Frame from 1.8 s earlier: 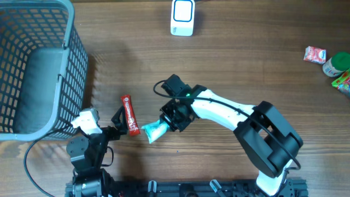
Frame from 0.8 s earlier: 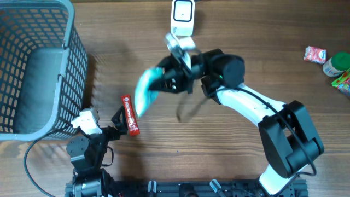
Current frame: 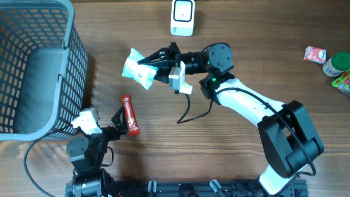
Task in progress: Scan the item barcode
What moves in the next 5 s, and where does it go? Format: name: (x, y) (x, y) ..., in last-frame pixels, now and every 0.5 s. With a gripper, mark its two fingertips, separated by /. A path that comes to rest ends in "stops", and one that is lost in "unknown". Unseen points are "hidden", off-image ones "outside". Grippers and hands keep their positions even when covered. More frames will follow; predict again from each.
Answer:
teal wipes packet: (139, 69) (148, 97) (148, 89) (159, 32) (168, 30) (183, 37) (274, 75) (313, 93) (318, 96) stops
robot's left gripper: (99, 111)/(122, 108) (99, 111)/(122, 108) (99, 111)/(122, 108) (99, 111)/(122, 108) (99, 111)/(122, 108) (99, 111)/(122, 108) (99, 111)/(122, 108) (99, 111)/(122, 108) (99, 111)/(122, 108) (84, 91)/(114, 95) (87, 84)/(117, 93)
robot's right gripper: (140, 72)/(139, 65) (148, 98)/(146, 92) (151, 83)/(153, 84) (159, 20)/(161, 24) (177, 7)/(178, 12) (186, 35)/(189, 40) (289, 71)/(292, 76) (311, 76)/(323, 100) (227, 45)/(251, 56) (203, 66)/(227, 73) (159, 87)/(180, 84)

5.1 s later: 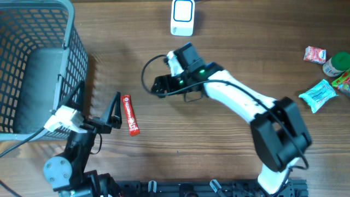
red stick sachet: (130, 115) (130, 115) (131, 112) (174, 86) (186, 98) (182, 98) (182, 98) (184, 100) (163, 80) (165, 86) (163, 80)
robot's left gripper: (85, 82)/(116, 92) (73, 79)/(108, 88) (72, 79)/(108, 88) (73, 79)/(108, 88) (89, 89)/(117, 94) (99, 99)/(123, 100) (103, 107)/(125, 106) (98, 115)/(121, 110) stops
robot's right gripper: (152, 91)/(171, 87) (121, 120)/(140, 108) (134, 107)/(134, 107) (181, 83)/(181, 83) (189, 92)/(211, 96) (174, 89)/(196, 101) (190, 101)/(192, 102) (191, 103)/(191, 103) (163, 87)/(163, 86) (165, 91)/(165, 91) (164, 87)/(164, 88)

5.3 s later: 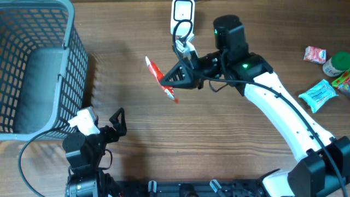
red stick sachet: (162, 79) (175, 85) (188, 90) (183, 91) (171, 87) (168, 69) (164, 35) (171, 11) hidden hidden hidden
robot's right gripper: (161, 83)/(161, 83) (189, 88)/(209, 87) (185, 92)/(204, 85) (186, 93)/(186, 92) (166, 82)/(166, 83) (169, 73)/(170, 73) (159, 33)/(160, 33) outside outside outside outside

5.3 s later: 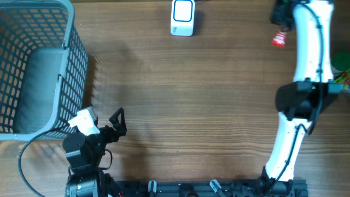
red stick sachet: (285, 30) (291, 71) stops
robot's left gripper: (98, 115)/(121, 110) (98, 115)/(121, 110) (98, 115)/(121, 110) (98, 115)/(121, 110) (98, 115)/(121, 110) (98, 115)/(121, 110) (98, 115)/(121, 110) (98, 115)/(121, 110) (98, 115)/(121, 110) (98, 115)/(121, 110) (99, 108)/(123, 105)
robot's right gripper: (287, 23)/(287, 23) (292, 61)/(316, 70) (324, 27)/outside (346, 112)/outside outside (276, 120)/(331, 109) (259, 98)/(297, 91) (254, 102)/(285, 99) stops

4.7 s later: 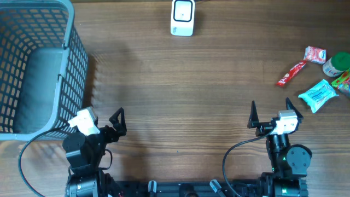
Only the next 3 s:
robot's left gripper: (98, 115)/(121, 110) (96, 103)/(122, 102) (97, 103)/(125, 105) stops

